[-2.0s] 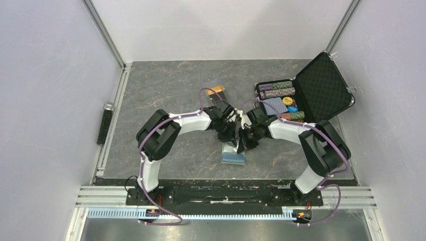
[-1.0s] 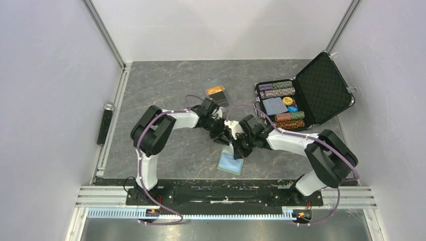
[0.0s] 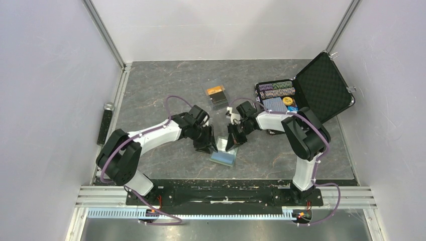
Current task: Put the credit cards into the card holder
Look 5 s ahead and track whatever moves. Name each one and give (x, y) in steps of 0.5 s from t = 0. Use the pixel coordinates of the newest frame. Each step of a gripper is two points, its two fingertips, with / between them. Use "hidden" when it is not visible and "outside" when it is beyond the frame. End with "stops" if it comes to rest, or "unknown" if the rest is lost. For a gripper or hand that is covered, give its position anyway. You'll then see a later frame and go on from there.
green card holder with clear sleeves: (225, 152) (230, 148) (233, 147) (233, 148) (232, 151) stops
clear tray with orange and black cards: (216, 95) (216, 95) (216, 95) (216, 95) (216, 95) (216, 95) (216, 95) (216, 95) (214, 97) (208, 108) (203, 116)
black credit card: (218, 97) (218, 97) (218, 97) (218, 97) (218, 97) (218, 97) (218, 97) (218, 97) (216, 100) (209, 111) (204, 119)
robot's left gripper: (211, 152)/(217, 151) (221, 160)/(222, 160) (223, 161)/(223, 161) (221, 159)/(221, 159) (214, 153)/(214, 153) (206, 147)/(210, 148) (206, 131)/(214, 133) (206, 101)/(216, 97) (208, 100)/(212, 99) (201, 107)/(201, 107) (191, 123)/(197, 121)
robot's right gripper: (227, 149)/(227, 149) (231, 141)/(231, 141) (235, 136)/(235, 136) (239, 131)/(239, 131) (246, 147)/(246, 147) (247, 161)/(247, 161) (241, 144)/(241, 144) (239, 141)/(239, 141) (238, 142)/(238, 142) (234, 150)/(234, 150) (238, 155)/(238, 155)

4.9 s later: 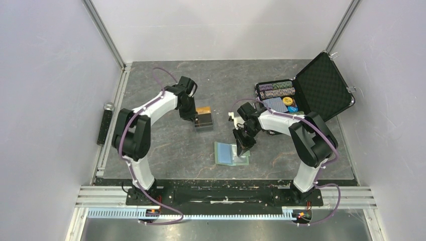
clear tray with orange and black cards: (203, 116) (201, 117) (200, 118) (196, 122) (192, 127) (190, 129) stops
black credit card: (204, 119) hidden hidden hidden hidden (198, 128) hidden hidden hidden (198, 128) (198, 128)
robot's left gripper: (194, 120)/(195, 120) (192, 114)/(203, 114) (201, 125)/(209, 129) (204, 127)/(204, 127) (208, 131)/(215, 130) (202, 123)/(211, 122) (223, 148)/(223, 148) (223, 157)/(223, 157) (224, 155)/(226, 155) (217, 122)/(224, 121) (186, 125)/(196, 123)
robot's right gripper: (238, 154)/(238, 154) (238, 155)/(238, 155) (234, 154)/(234, 154) (234, 154)/(234, 154) (231, 151)/(231, 151) (231, 151)/(231, 151) (234, 155)/(234, 155) (241, 157)/(241, 157) (241, 155)/(241, 155) (225, 138)/(227, 138) (211, 125)/(216, 127)

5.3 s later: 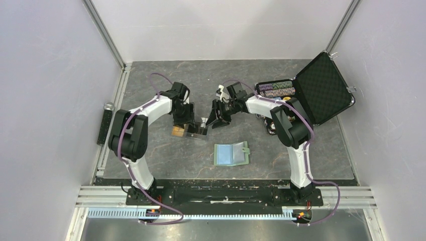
black credit card: (198, 128) (202, 130) (202, 130) (202, 131) (202, 131) (201, 132) (202, 130) (207, 126) (211, 123) (214, 122) (228, 137)
robot's left gripper: (185, 127)/(195, 126) (199, 130)/(207, 130) (199, 130)/(204, 130) (198, 131)/(204, 132) (199, 132)/(200, 132) (206, 124)/(208, 124) (207, 127)/(207, 127) (206, 113)/(206, 113) (213, 116)/(213, 116) (214, 115)/(215, 113) (208, 135)/(213, 133)
robot's right gripper: (207, 125)/(212, 127) (208, 128)/(210, 129) (208, 128)/(210, 129) (208, 128)/(209, 129) (208, 128)/(210, 129) (209, 129)/(210, 129) (208, 129)/(209, 130) (212, 112)/(219, 115) (221, 121)/(222, 124) (217, 120)/(217, 120) (226, 135)/(226, 135)

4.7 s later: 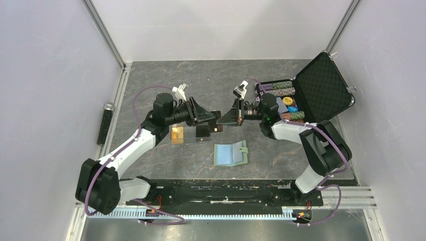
black credit card: (215, 122) (233, 144) (240, 153) (240, 155) (238, 154) (236, 154) (235, 154) stops
robot's left gripper: (212, 118)/(215, 116) (211, 146)/(217, 145) (214, 152)/(216, 152) (216, 153)/(217, 153) stops
robot's right gripper: (217, 122)/(217, 122) (235, 144)/(235, 144) (241, 152)/(241, 152) (241, 155)/(241, 155) (239, 154)/(239, 154) (237, 152)/(237, 152) (235, 152)/(235, 152) (236, 154)/(236, 154) (237, 152)/(237, 152) (234, 153)/(234, 153) (231, 152)/(233, 152)

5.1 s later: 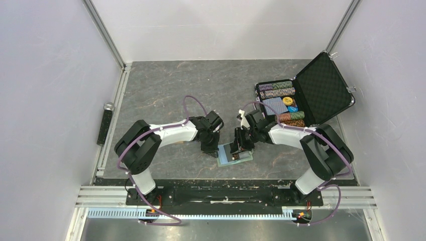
robot's left gripper: (217, 156)/(217, 156) (219, 157)/(219, 157) (219, 157)/(219, 157) (219, 156)/(219, 156) (219, 154)/(219, 154) (218, 146)/(225, 147) (222, 149)/(228, 148) (224, 151)/(228, 150) (227, 149)/(227, 149) (223, 148)/(223, 148) (230, 146)/(234, 146)
robot's right gripper: (231, 152)/(235, 152) (232, 153)/(236, 153) (230, 154)/(232, 154) (228, 155)/(230, 155) (229, 154)/(236, 153) (233, 154)/(233, 154) (235, 157)/(235, 157) (234, 157)/(234, 157) (234, 157)/(234, 157) (242, 156)/(242, 156) (243, 157)/(243, 157)

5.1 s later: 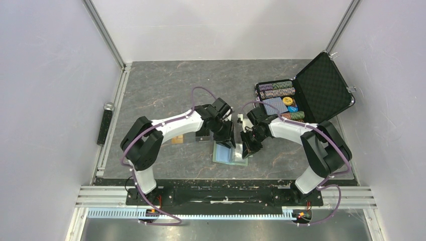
robot's left gripper: (231, 147)/(235, 147) (236, 152)/(242, 151) (242, 147)/(248, 146) (208, 122)/(215, 119) (189, 132)/(198, 129) (194, 136)/(200, 134) (200, 134)/(200, 134) (200, 133)/(200, 133) (201, 132)/(203, 131) (203, 131)/(207, 131) (202, 133)/(202, 133)
robot's right gripper: (243, 157)/(243, 157) (247, 149)/(247, 149) (245, 136)/(245, 136) (236, 127)/(239, 127) (215, 129)/(220, 129) (210, 132)/(214, 133) (208, 133)/(210, 133) stops

